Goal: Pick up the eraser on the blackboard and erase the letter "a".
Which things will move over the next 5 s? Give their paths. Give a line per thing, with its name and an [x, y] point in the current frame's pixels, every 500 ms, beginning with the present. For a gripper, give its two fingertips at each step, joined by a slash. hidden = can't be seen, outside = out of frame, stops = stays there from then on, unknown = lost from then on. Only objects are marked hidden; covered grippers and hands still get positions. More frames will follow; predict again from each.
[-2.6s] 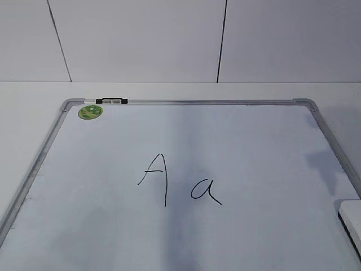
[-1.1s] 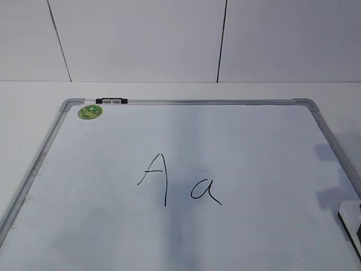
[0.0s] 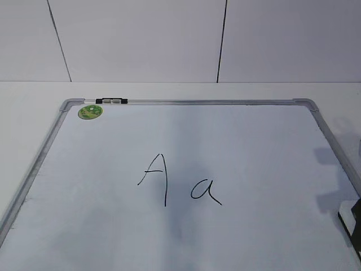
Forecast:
white board eraser: [360, 238] [360, 238] [360, 238] [360, 238] [360, 238] [360, 238] [357, 232] [351, 224] [345, 214] [337, 201] [328, 187]
robot's right gripper: outside outside outside outside outside outside [349, 243]/outside [340, 237]/outside [333, 222]/outside [313, 206]/[350, 204] [306, 186]/[342, 183]

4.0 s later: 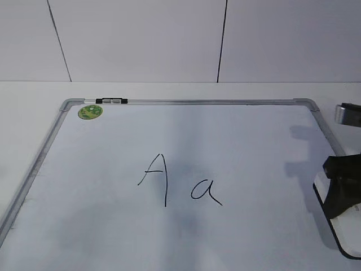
white board eraser: [345, 214] [337, 201] [328, 187] [311, 181] [294, 179] [292, 174] [292, 174] [292, 174] [292, 174] [289, 176] [280, 181]
robot's left gripper: outside outside outside outside [9, 144]/[27, 143] [19, 165]/[36, 163] [23, 167]/[39, 166] [21, 167]/[37, 166] [23, 171]/[39, 170] [30, 171]/[34, 171] [32, 171]/[33, 171]
robot's right gripper: [333, 222]/outside [313, 206]/[350, 204] [306, 186]/[342, 183] [297, 190]/[333, 185] [272, 178]/[305, 170] stops

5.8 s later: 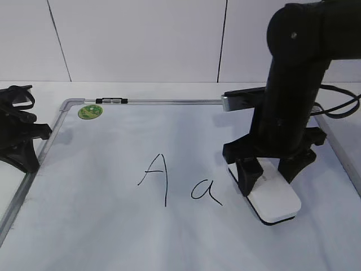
white board eraser: [265, 190] [241, 193] [233, 197] [232, 200] [231, 200] [230, 199] [227, 202] [222, 208] [228, 201] [234, 194] [240, 186]
robot's right gripper: [244, 196]/[275, 186] [218, 199]/[247, 187] [214, 200]/[242, 188] [212, 207]/[240, 195] [200, 215]/[227, 200] [204, 211]/[232, 197] [217, 200]/[245, 190] [203, 215]/[230, 200] [198, 221]/[226, 206] [207, 214]/[235, 200] [224, 193]/[252, 183]

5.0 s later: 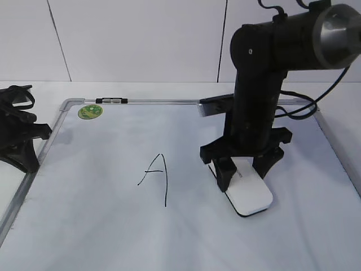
white board eraser: [241, 186] [246, 134] [288, 119] [321, 116] [330, 136] [340, 155] [340, 166] [337, 174] [339, 173] [341, 169] [341, 169]
robot's right gripper: [223, 188]/[251, 179] [229, 136]/[257, 128] [281, 105]/[313, 103] [303, 119]/[336, 117] [320, 140]/[355, 139] [325, 161]/[360, 159] [326, 173]/outside [320, 180]/[354, 178] [321, 176]/[354, 174] [326, 176]/[360, 172] [326, 176]/[360, 172]

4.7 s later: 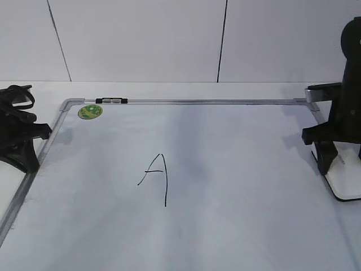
white board eraser: [341, 169] [341, 169] [338, 170] [335, 173] stops
robot's left gripper: [34, 171]/[35, 171] [34, 171]/[35, 171] [34, 171]/[35, 171] [34, 171]/[36, 171] [34, 171]/[36, 171] [34, 171]/[36, 170] [29, 170]/[36, 169] [24, 135]/[38, 134] [1, 92]/[20, 91] outside outside
robot's right gripper: [326, 176]/[360, 172] [325, 176]/[359, 172] [323, 176]/[356, 173] [321, 176]/[358, 172] [321, 170]/[358, 167] [309, 141]/[345, 139] [311, 137]/[346, 136] [310, 138]/[346, 136] [315, 119]/[352, 118] [345, 69]/outside outside

